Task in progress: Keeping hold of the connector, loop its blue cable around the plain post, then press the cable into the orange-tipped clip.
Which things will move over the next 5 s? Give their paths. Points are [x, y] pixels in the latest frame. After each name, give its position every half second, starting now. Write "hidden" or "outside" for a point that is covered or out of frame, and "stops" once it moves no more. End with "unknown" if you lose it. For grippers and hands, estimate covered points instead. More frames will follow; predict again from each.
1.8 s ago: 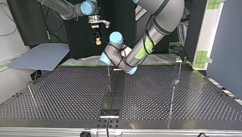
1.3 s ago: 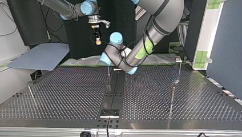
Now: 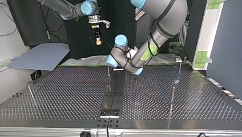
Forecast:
blue cable with connector: [149, 75] [149, 74] [149, 73] [149, 71] [149, 70] [149, 69] [149, 69] [149, 68] [148, 67] stops
robot's left gripper: [125, 59] [122, 58] [123, 55] [123, 53] [123, 53] [122, 54] [123, 53] [122, 55] [123, 52] [123, 47] [120, 51]
robot's right gripper: [99, 42] [99, 42] [99, 42] [99, 42] [99, 42] [99, 42] [99, 42] [98, 43] [95, 43] [92, 45] [91, 46]

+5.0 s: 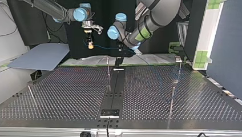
blue cable with connector: [147, 65] [146, 66] [145, 67] [144, 68] [144, 68] [144, 69] [143, 70] stops
robot's left gripper: [120, 51] [118, 55] [116, 57] [116, 57] [116, 58] [116, 61] [116, 62] [117, 64] [118, 65] [119, 66] [119, 68]
robot's right gripper: [91, 46] [90, 48] [88, 51] [87, 53] [87, 53] [86, 56] [85, 57] [85, 57] [85, 57] [83, 59] [80, 61]

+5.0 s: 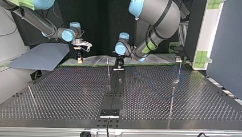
robot's left gripper: [119, 68] [118, 68] [116, 64] [113, 63] [112, 54] [109, 54] [109, 53] [111, 52] [116, 53] [115, 56] [112, 56]

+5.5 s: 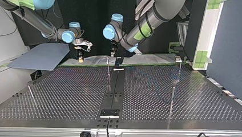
robot's left gripper: [113, 55] [112, 53] [112, 52] [112, 52] [115, 51] [117, 52] [119, 51] [122, 49] [127, 44] [129, 41] [129, 41]

